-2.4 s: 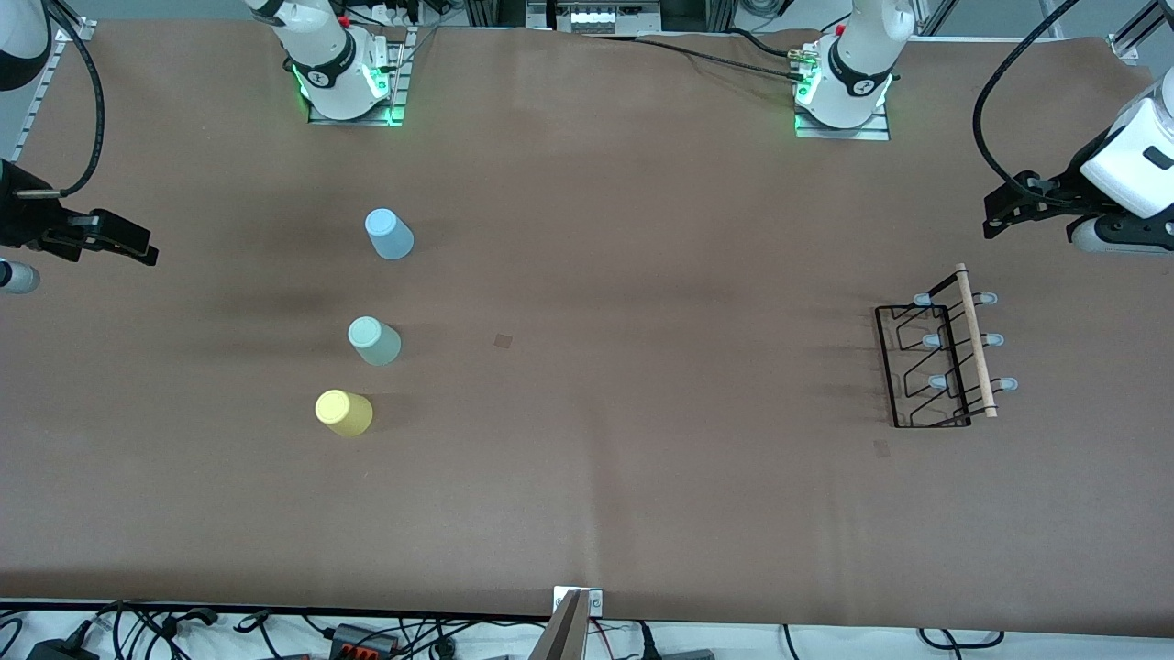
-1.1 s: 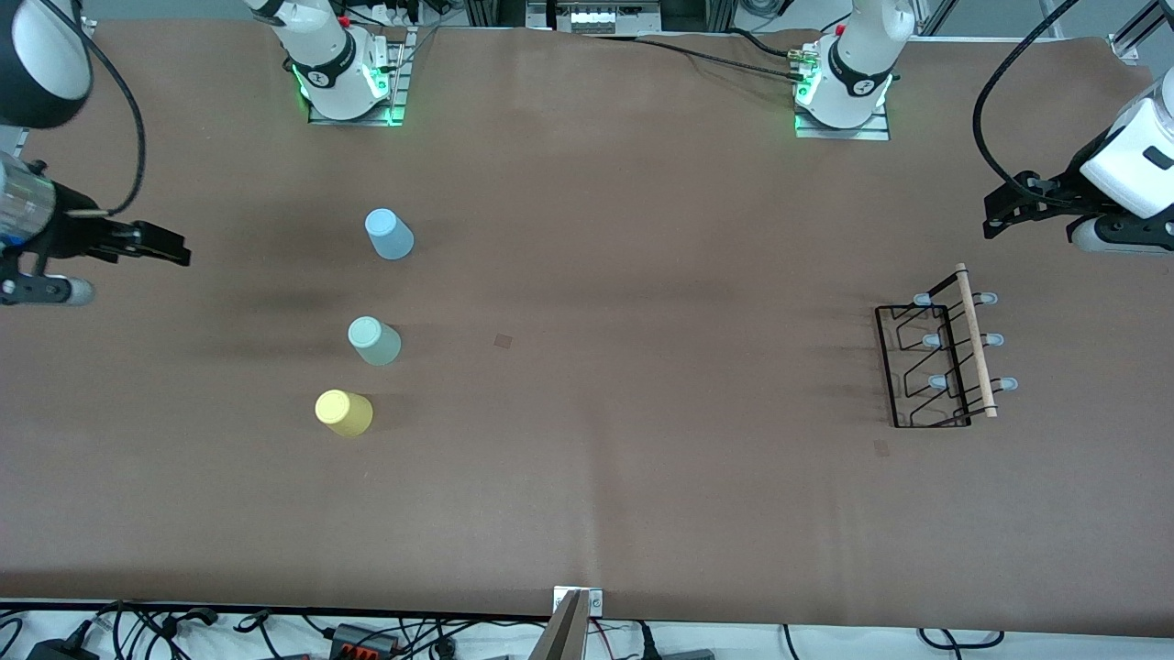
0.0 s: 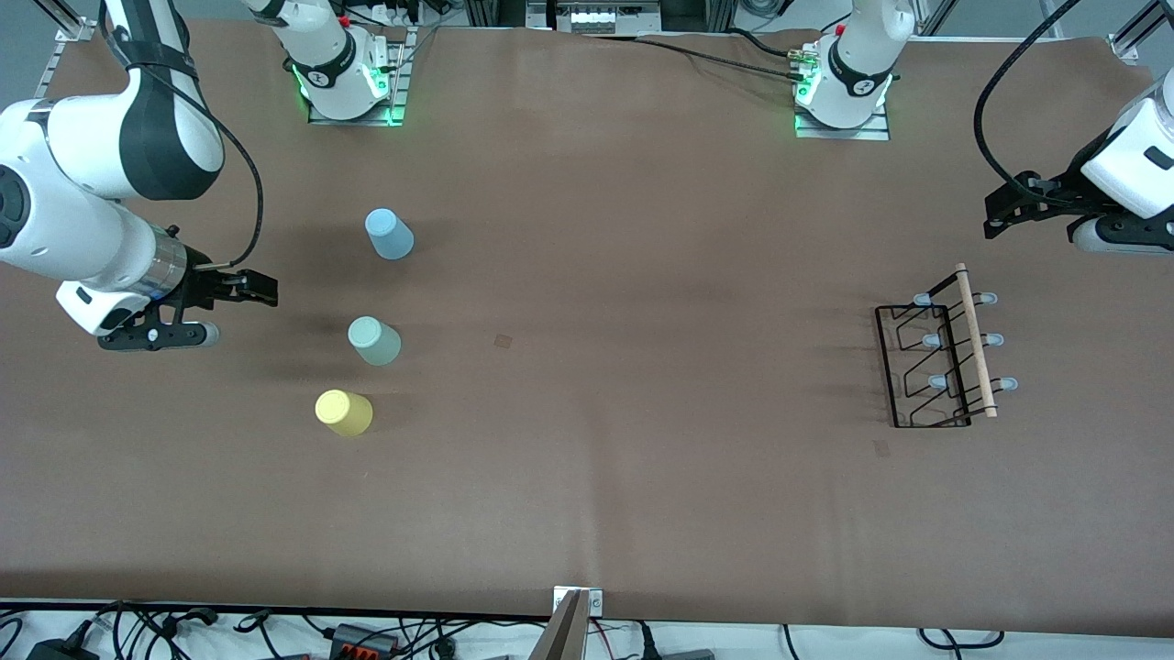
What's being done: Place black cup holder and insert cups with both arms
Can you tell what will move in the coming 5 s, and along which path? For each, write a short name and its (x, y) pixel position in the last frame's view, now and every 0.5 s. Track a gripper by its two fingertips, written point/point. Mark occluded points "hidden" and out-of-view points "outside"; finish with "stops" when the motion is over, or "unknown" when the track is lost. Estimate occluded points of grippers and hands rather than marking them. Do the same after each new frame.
robot's left gripper: (989, 232)/(1067, 236) (989, 232)/(1067, 236) (990, 232)/(1067, 236) (990, 232)/(1067, 236) (990, 232)/(1068, 236) (974, 222)/(1049, 226) (977, 219)/(1052, 223) (990, 292)/(1054, 289) (971, 332)/(1031, 332) (966, 341)/(1000, 342) (970, 339)/(981, 339)
robot's right gripper: (213, 304)/(272, 300) (217, 306)/(276, 302) (218, 306)/(277, 302) (214, 311)/(274, 308) (214, 314)/(274, 311) (202, 323)/(261, 322) (213, 331)/(271, 331) (234, 332)/(290, 332) (263, 348)/(317, 347) (281, 354)/(333, 357) (306, 359)/(356, 363)

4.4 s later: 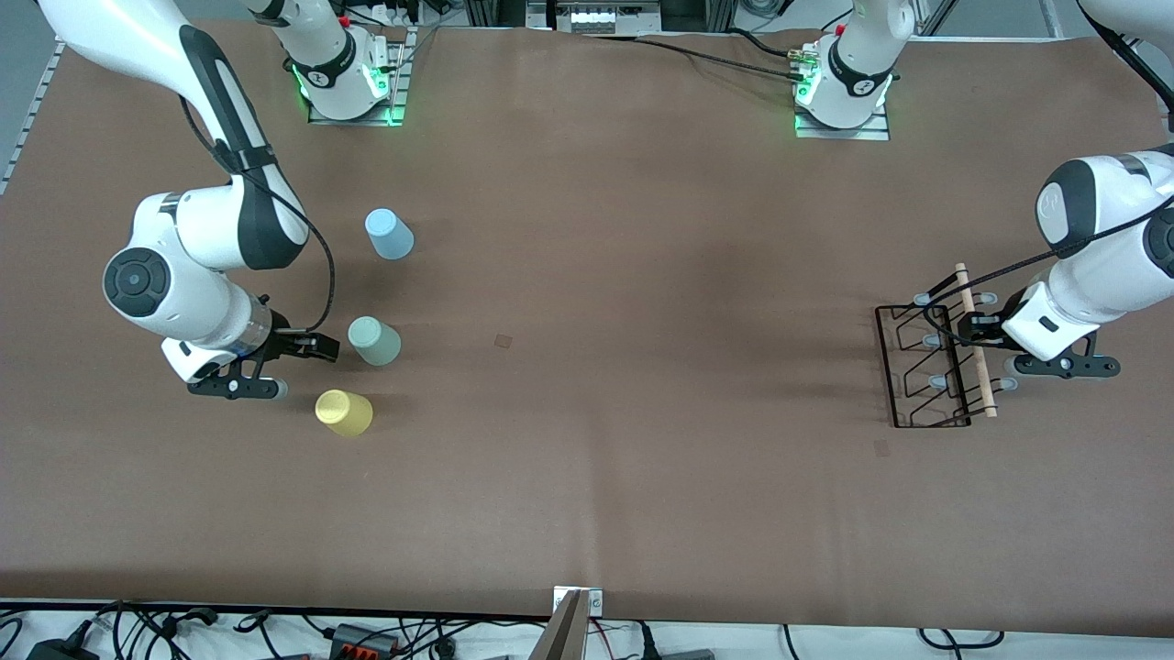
black wire cup holder with wooden handle: (939, 356) (942, 356) (944, 353) (849, 336) (712, 313) (641, 299) (631, 296) stops
pale green cup: (374, 341) (374, 341) (374, 341) (374, 341) (374, 341) (374, 341) (372, 343) (371, 348) (386, 345) (444, 321) (524, 286)
robot's left gripper: (964, 341)/(1005, 342) (968, 339)/(985, 339) (972, 337)/(982, 337) (882, 317)/(892, 317) (704, 287)/(714, 287) (629, 274)/(638, 274) (619, 271)/(639, 273) (655, 264)/(714, 261) (785, 270)/(855, 274) (942, 260)/(1019, 272) (998, 248)/(1073, 253)
robot's right gripper: (279, 353)/(330, 357) (302, 357)/(353, 362) (318, 363)/(368, 368) (336, 353)/(383, 359) (342, 345)/(389, 350) (343, 335)/(389, 340) (351, 334)/(384, 337) (350, 339)/(384, 342) (358, 331)/(396, 332) (445, 306)/(484, 313) (528, 271)/(565, 282)

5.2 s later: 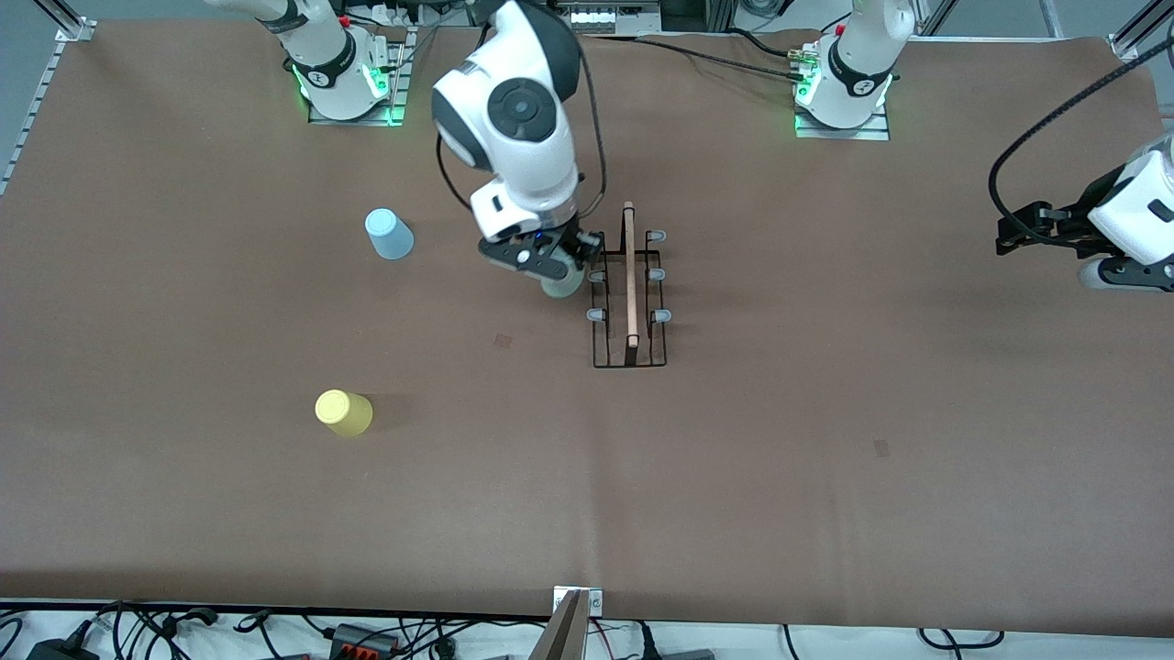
pale green cup: (558, 271) (578, 239) (590, 228) (593, 232) (595, 237) stops
robot's left gripper: (1002, 247)/(1076, 251) (1022, 220)/(1098, 228) (1026, 209)/(1103, 219) (1025, 209)/(1102, 219) (1026, 209)/(1103, 219) (1025, 209)/(1102, 220) (1027, 210)/(1104, 219) (1039, 211)/(1115, 219) (1031, 212)/(1106, 221) (1027, 213)/(1102, 220) (1021, 213)/(1096, 221)
robot's right gripper: (543, 252)/(579, 264) (567, 210)/(603, 222) (574, 210)/(609, 220) (577, 223)/(610, 233) (563, 236)/(611, 249) (438, 306)/(495, 311) (297, 371)/(354, 363) (294, 406)/(347, 396) (304, 406)/(354, 398) (315, 411)/(359, 404) (317, 402)/(353, 395)

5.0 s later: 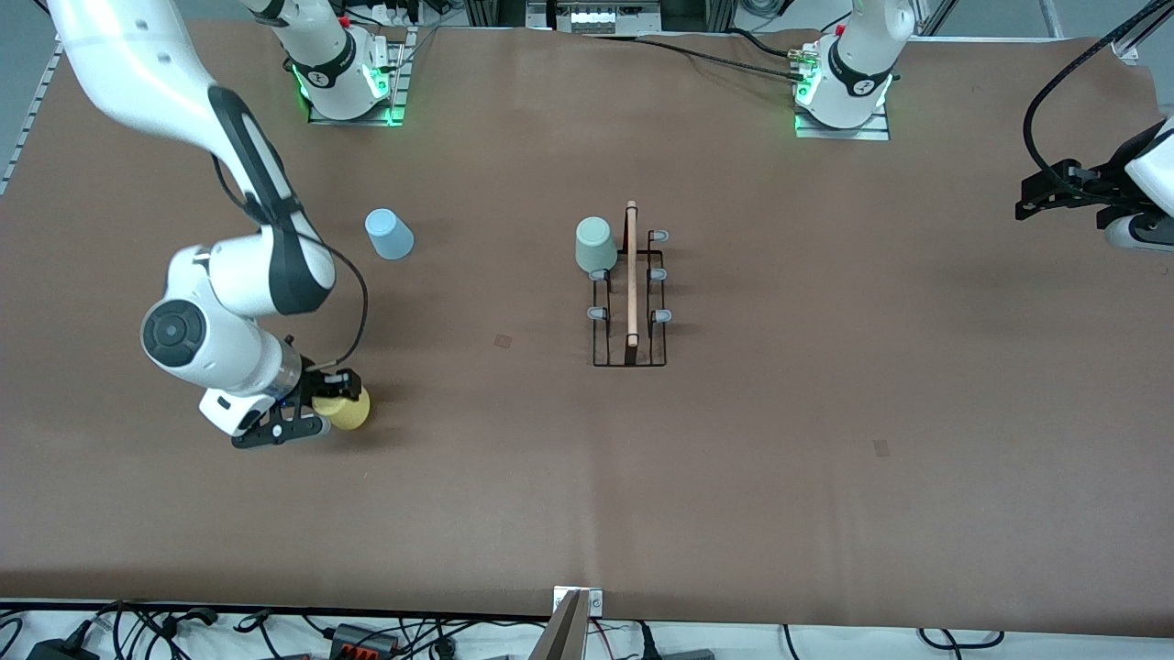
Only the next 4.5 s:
yellow cup: (341, 405) (426, 375) (510, 345) (594, 315) stops
robot's left gripper: (1021, 213)/(1096, 221) (1018, 212)/(1094, 222) (1013, 212)/(1089, 222) (1010, 212)/(1086, 222) (1010, 212)/(1086, 222) (1009, 213)/(1086, 221) (1001, 213)/(1078, 221) (992, 212)/(1068, 221) stops
robot's right gripper: (317, 402)/(353, 395) (383, 335)/(423, 338) (530, 278)/(567, 290) (575, 297)/(611, 309) (577, 304)/(614, 316) (547, 314)/(598, 333) (319, 295)/(381, 317) (86, 266)/(157, 285) (57, 254)/(133, 264) (78, 237)/(148, 246)

